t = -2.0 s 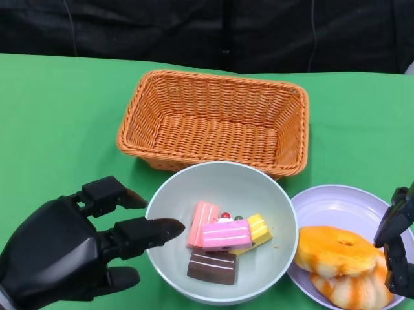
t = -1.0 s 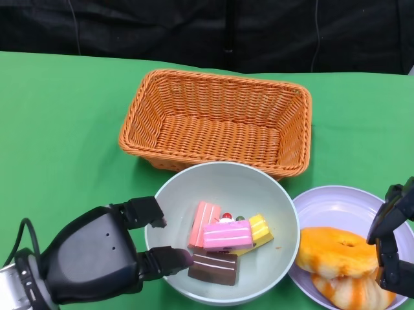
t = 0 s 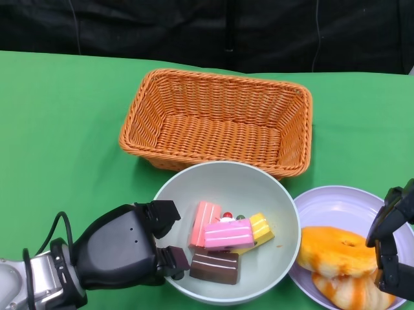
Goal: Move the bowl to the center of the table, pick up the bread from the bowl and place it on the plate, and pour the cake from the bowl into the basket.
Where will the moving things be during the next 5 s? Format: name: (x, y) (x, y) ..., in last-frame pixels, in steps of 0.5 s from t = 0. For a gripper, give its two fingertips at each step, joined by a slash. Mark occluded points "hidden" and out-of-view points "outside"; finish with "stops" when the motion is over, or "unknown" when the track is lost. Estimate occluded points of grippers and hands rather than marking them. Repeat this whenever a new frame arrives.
pale blue bowl: (224, 232) (232, 230) (213, 232) (211, 216) (230, 199) (243, 152) (256, 117) (277, 92) (283, 77) (263, 69) (241, 67)
magenta-pink cake slice: (229, 234) (236, 232) (219, 234) (218, 216) (234, 200) (247, 153) (261, 118) (277, 91) hidden hidden (214, 146)
salmon-pink cake slice: (206, 225) (211, 229) (188, 231) (187, 216) (199, 202) (217, 167) (225, 137) hidden hidden hidden hidden
chocolate cake slice: (214, 266) (228, 267) (210, 273) (213, 259) (229, 240) hidden hidden hidden hidden hidden hidden
yellow cake slice: (252, 234) (258, 228) (239, 229) (243, 211) (259, 196) (273, 148) (285, 113) hidden hidden hidden hidden
orange-striped bread ring: (338, 251) (340, 241) (312, 227) (301, 209) stops
left gripper: (164, 275)/(180, 275) (179, 284)/(197, 276) (162, 296)/(180, 287) (155, 286)/(172, 273) (171, 267)/(190, 247) (198, 220)/(207, 189) (222, 180)/(227, 143) (248, 147)/(247, 106) (260, 125)/(249, 82) (242, 106)/(225, 71) (212, 93)/(197, 68)
right gripper: (382, 238)/(369, 245) (382, 238)/(369, 245) (385, 231)/(371, 238) (384, 231)/(371, 238) (382, 234)/(369, 242) (380, 236)/(367, 245) (379, 239)/(367, 248) (378, 241)/(366, 251) (377, 242)/(366, 254) stops

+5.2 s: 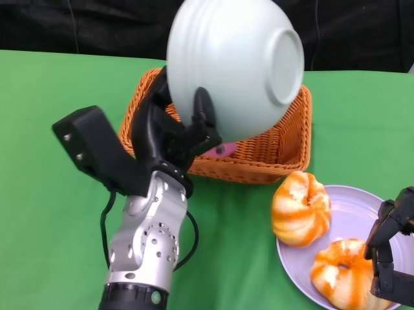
pale blue bowl: (234, 67) (221, 67) (214, 69) (207, 70) (216, 65) (247, 50) (241, 73) (226, 106) (194, 137) (171, 187) (171, 221)
magenta-pink cake slice: (214, 146) (204, 145) (205, 145) (205, 145) (207, 145) (209, 144) hidden hidden hidden hidden (210, 144)
left gripper: (201, 89)/(188, 68) (186, 86)/(176, 67) (177, 84)/(175, 66) (168, 83)/(174, 65) (177, 78)/(180, 58) (212, 68)/(197, 43) (216, 113)/(202, 81) (212, 172)/(204, 133) (180, 221)/(187, 194) (146, 279)/(165, 260) (141, 309)/(164, 292)

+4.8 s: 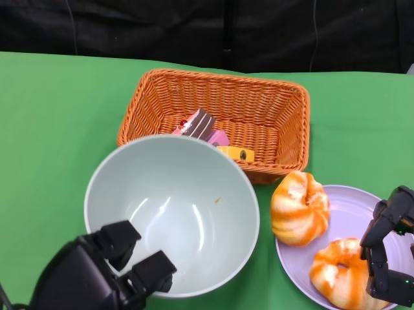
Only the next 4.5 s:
pale blue bowl: (172, 216) (168, 228) (159, 233) (150, 236) stops
left gripper: (141, 309)/(165, 289) (141, 309)/(162, 297) (140, 309)/(157, 303) (152, 309)/(187, 286) (175, 309)/(212, 249) (201, 305)/(216, 209) (207, 262)/(217, 234) (173, 261)/(194, 257) (155, 253)/(171, 249) (158, 261)/(168, 258)
right gripper: (372, 247)/(362, 258) (368, 246)/(360, 257) (366, 246)/(357, 257) (365, 246)/(357, 256) (369, 246)/(360, 256) (360, 253)/(352, 265) (338, 271)/(326, 280) (313, 292)/(300, 303) (294, 292)/(281, 302) (297, 288)/(284, 297)

